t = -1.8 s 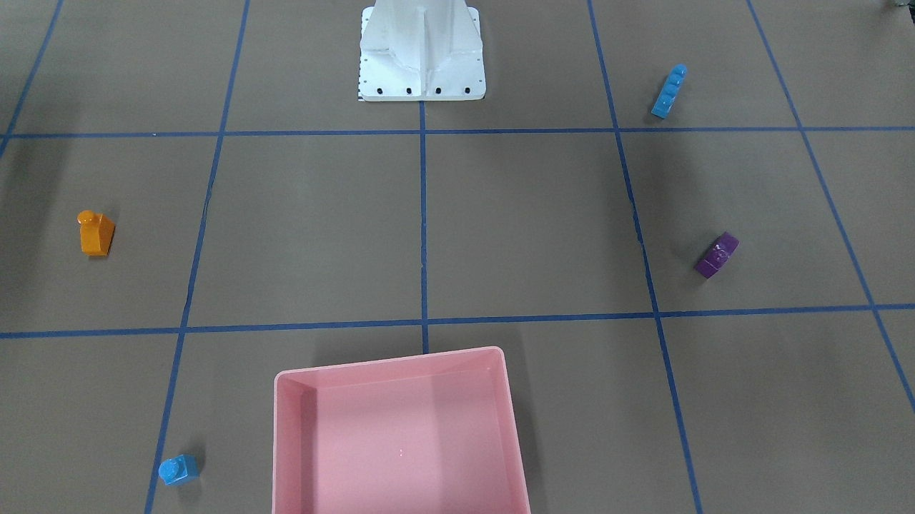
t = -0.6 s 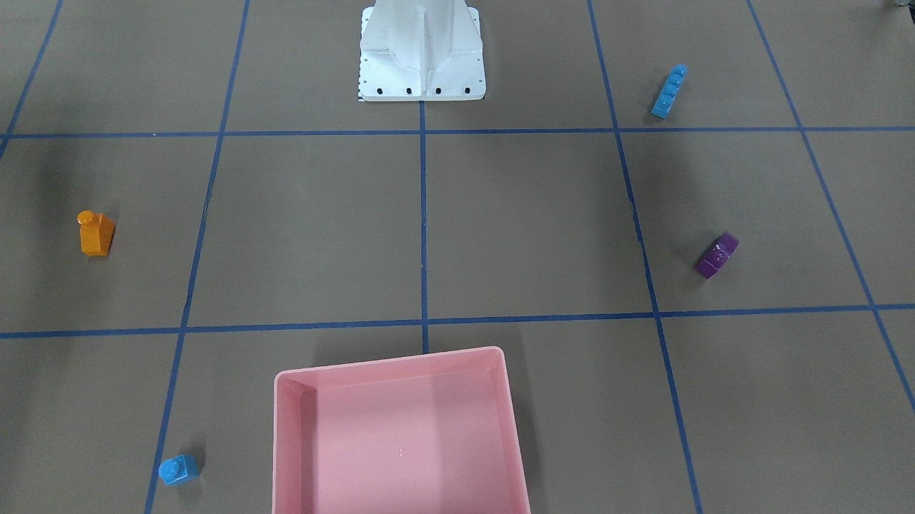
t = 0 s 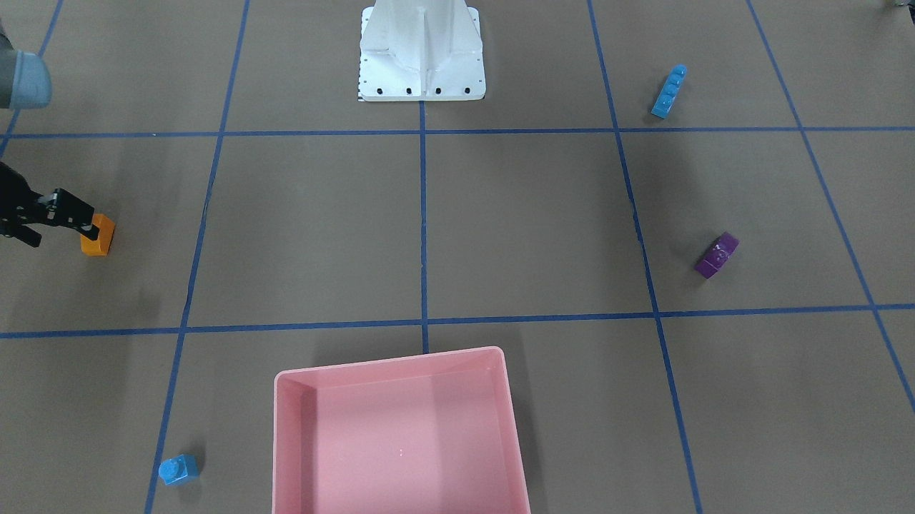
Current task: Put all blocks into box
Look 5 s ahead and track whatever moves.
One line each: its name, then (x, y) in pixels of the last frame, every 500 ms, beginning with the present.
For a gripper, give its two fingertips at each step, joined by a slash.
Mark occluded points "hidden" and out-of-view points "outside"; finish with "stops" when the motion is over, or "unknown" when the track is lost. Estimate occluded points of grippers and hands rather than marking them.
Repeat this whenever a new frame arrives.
orange block: (96, 234) (96, 235) (97, 235) (93, 226) (88, 214) (138, 252) (197, 297) (258, 351) (320, 407) (372, 453) (381, 454)
robot's left gripper: outside outside outside outside (882, 212)/(830, 215) (815, 227)/(759, 217) (760, 237)/(706, 223) (756, 249)/(704, 234) (756, 257)/(705, 242) (754, 259)/(703, 245) (747, 268)/(698, 253)
robot's right gripper: (96, 237)/(42, 243) (123, 237)/(72, 241) (118, 237)/(77, 239) (106, 231)/(88, 231) (97, 215)/(78, 215) (124, 231)/(101, 229) (208, 303)/(183, 295) (299, 392)/(275, 384) (360, 438)/(336, 434) (387, 450)/(363, 447) (390, 466)/(332, 460)

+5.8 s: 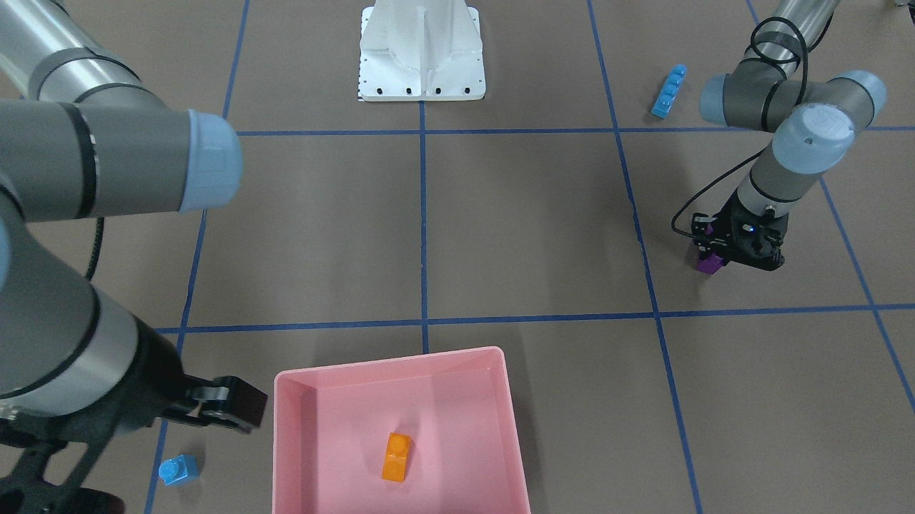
purple block: (716, 254) (716, 231) (689, 233) (646, 249) (603, 266) (550, 316) (491, 389) (461, 415) (448, 417) stops
small blue block: (177, 470) (177, 470) (177, 470) (177, 470) (177, 470) (163, 478) (137, 492) (183, 485) (266, 467) (337, 463) (354, 459)
robot's left gripper: (720, 262)/(702, 257) (722, 238)/(703, 232) (717, 232)/(694, 227) (665, 241)/(639, 237) (623, 258)/(596, 255) (562, 325)/(537, 324) (500, 407)/(475, 409) (468, 414)/(444, 417) (499, 385)/(432, 393) (621, 327)/(559, 330) (708, 225)/(653, 226)
robot's right gripper: (248, 423)/(158, 417) (128, 409)/(42, 416) (177, 425)/(104, 436) (182, 454)/(112, 465) (200, 462)/(136, 474) (183, 462)/(155, 467) (157, 482)/(131, 486) (183, 479)/(155, 483) (282, 453)/(254, 456) (353, 454)/(327, 458) (380, 445)/(318, 454)

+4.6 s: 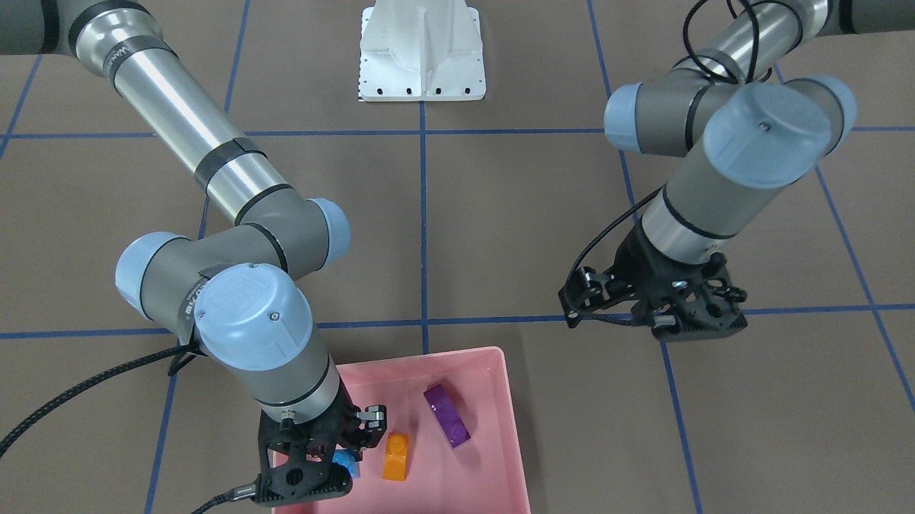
long blue block: hidden (668, 91) (668, 91) (668, 91) (668, 91) (668, 91) (667, 90) (665, 88) (662, 86) (653, 81) (634, 97)
robot's left gripper: (633, 317)/(572, 320) (712, 215)/(658, 216) (702, 137)/(652, 139) (707, 99)/(662, 99) (699, 92)/(657, 90) (694, 94)/(652, 92) (688, 94)/(647, 91) (687, 96)/(647, 94) (666, 92)/(651, 90) (660, 67)/(644, 65) (639, 96)/(624, 91)
robot's right gripper: (356, 453)/(331, 457) (381, 445)/(315, 454) (357, 406)/(279, 408) (243, 320)/(166, 322) (138, 244)/(63, 246) (94, 211)/(21, 211) (51, 192)/outside (23, 169)/outside (16, 161)/outside outside outside

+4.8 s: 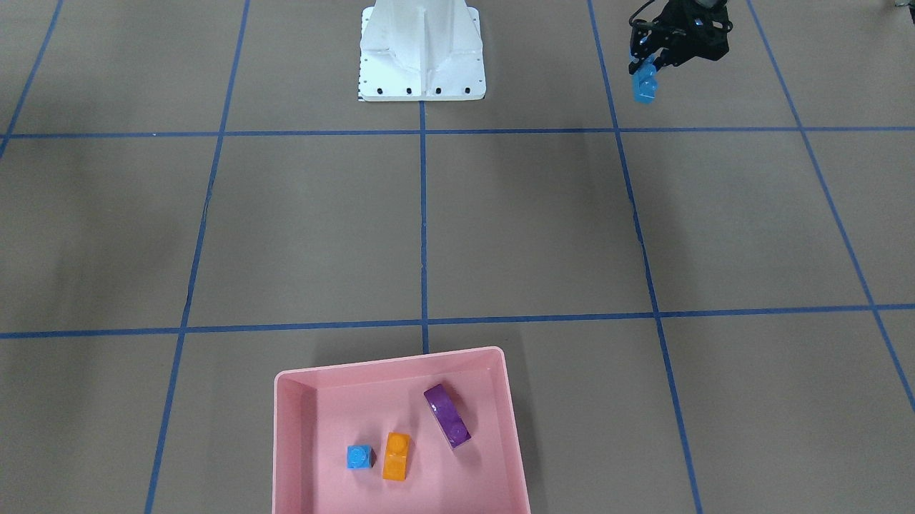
small blue block: (359, 457) (359, 457) (359, 457) (359, 457) (359, 457) (359, 457) (354, 459) (343, 462) (332, 466) stops
long blue block: (645, 77) (614, 134) (573, 201) (532, 269) (497, 329) (501, 346) (488, 366) (458, 389) (427, 413) (419, 420) (419, 420)
robot's left gripper: (645, 78)/(630, 74) (616, 137)/(599, 133) (580, 196)/(561, 193) (535, 272)/(513, 271) (496, 314)/(472, 313) (495, 320)/(471, 320) (503, 381)/(480, 383) (446, 415)/(422, 420) (442, 393)/(383, 407) (456, 360)/(398, 373) (596, 291)/(536, 304)

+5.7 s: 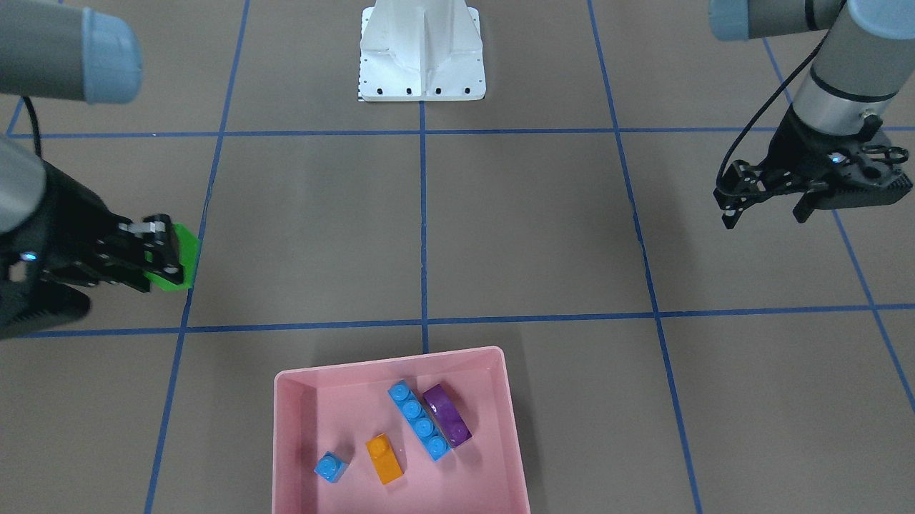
green block: (172, 257) (235, 312) (298, 367) (346, 408) stops
robot's left gripper: (791, 221)/(726, 226) (837, 207)/(770, 211) (846, 198)/(781, 202) (860, 197)/(794, 202) (902, 197)/(833, 204) outside/(880, 192) outside outside outside stops
robot's right gripper: (175, 275)/(146, 282) (341, 411)/(315, 416) (372, 434)/(346, 440) (382, 429)/(326, 443) (241, 363)/(163, 386) (60, 263)/outside outside outside outside outside outside

